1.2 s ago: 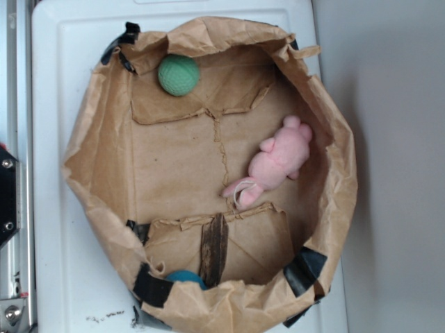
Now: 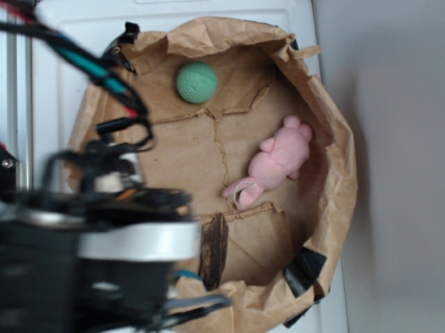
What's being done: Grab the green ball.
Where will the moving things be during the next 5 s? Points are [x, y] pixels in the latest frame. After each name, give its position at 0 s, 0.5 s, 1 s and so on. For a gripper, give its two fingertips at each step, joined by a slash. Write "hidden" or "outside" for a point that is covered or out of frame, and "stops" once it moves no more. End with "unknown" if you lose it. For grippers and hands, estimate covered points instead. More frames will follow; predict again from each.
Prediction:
black robot gripper: [143, 284]/[120, 179] [172, 260]/[135, 168] [200, 235]/[150, 157] [220, 213]/[164, 144] [237, 186]/[181, 122] [246, 147]/[189, 90] [242, 118]/[189, 67] [235, 108]/[187, 62] [221, 105]/[184, 68] [206, 116]/[175, 85] [195, 136]/[162, 104]

